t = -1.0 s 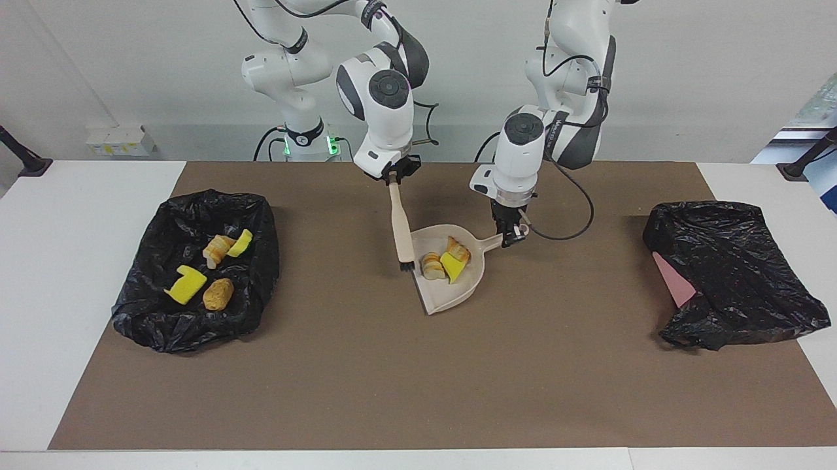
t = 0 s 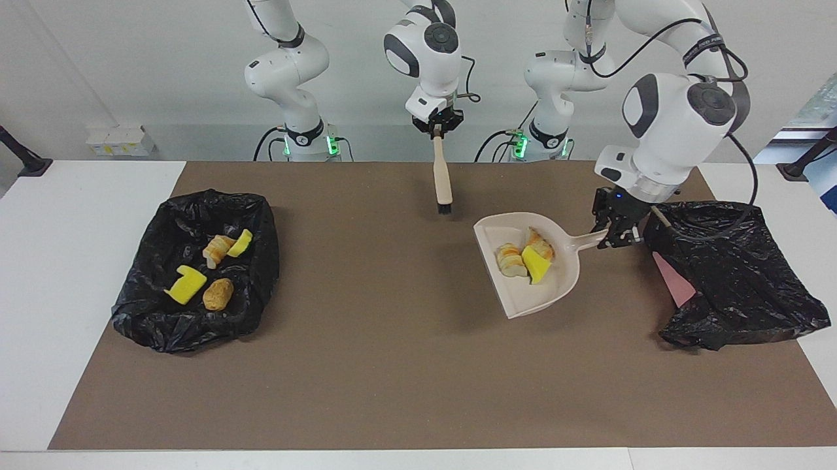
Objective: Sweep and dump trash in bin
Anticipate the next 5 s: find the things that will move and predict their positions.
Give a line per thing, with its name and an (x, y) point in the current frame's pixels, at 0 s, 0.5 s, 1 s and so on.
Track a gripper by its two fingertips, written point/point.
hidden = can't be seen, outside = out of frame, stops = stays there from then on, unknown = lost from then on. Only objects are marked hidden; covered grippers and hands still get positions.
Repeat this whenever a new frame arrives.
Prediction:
beige dustpan: (531, 262) (604, 259) (667, 251) (728, 251) (762, 248) (787, 240) (787, 233) (736, 250) (682, 268) (614, 268) (547, 272)
yellow sponge piece: (536, 265) (610, 261) (674, 253) (737, 253) (746, 262) (733, 280) (732, 285) (732, 285) hidden (732, 285) (732, 285)
golden croissant: (540, 245) (610, 242) (671, 235) (735, 235) (739, 239) (713, 251) (708, 253) (708, 253) hidden (708, 253) (708, 253)
pale pastry piece: (511, 261) (585, 257) (648, 250) (709, 252) (714, 255) (694, 262) (694, 262) (694, 262) hidden (694, 262) (694, 262)
robot's left gripper: (594, 236)/(600, 247) (668, 233)/(676, 244) (730, 220)/(739, 230) (802, 216)/(812, 226) outside outside outside (802, 192)/(815, 202) (717, 200)/(732, 206) (622, 196)/(637, 199) (543, 203)/(557, 204)
robot's right gripper: (432, 138)/(441, 137) (436, 146)/(445, 146) (432, 147)/(449, 146) (414, 172)/(447, 174) (351, 208)/(388, 213) (292, 186)/(333, 191) (233, 155)/(278, 162) (229, 156)/(276, 162) (219, 157)/(265, 164) stops

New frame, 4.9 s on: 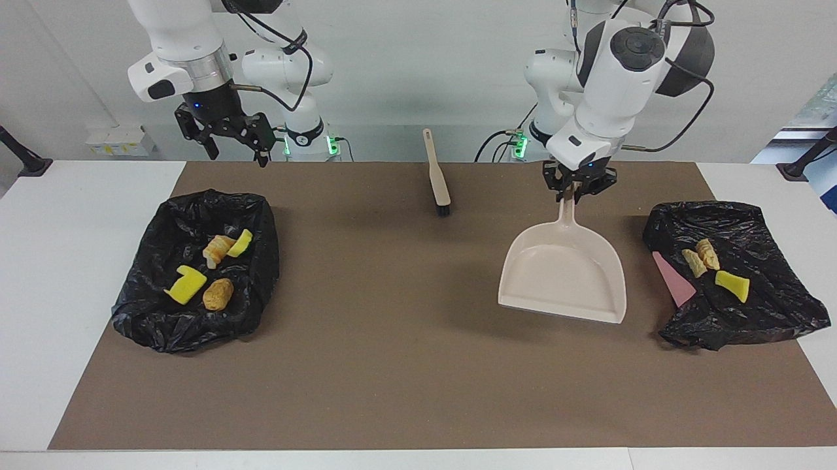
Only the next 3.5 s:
beige dustpan: (564, 268) (505, 285) (467, 297) (458, 300) stops
robot's left gripper: (561, 199)/(575, 201) (500, 217)/(513, 218) (449, 245)/(461, 246) (455, 249)/(490, 248) (526, 261)/(563, 257) (598, 237)/(640, 237) (625, 195)/(671, 198) (639, 174)/(686, 177)

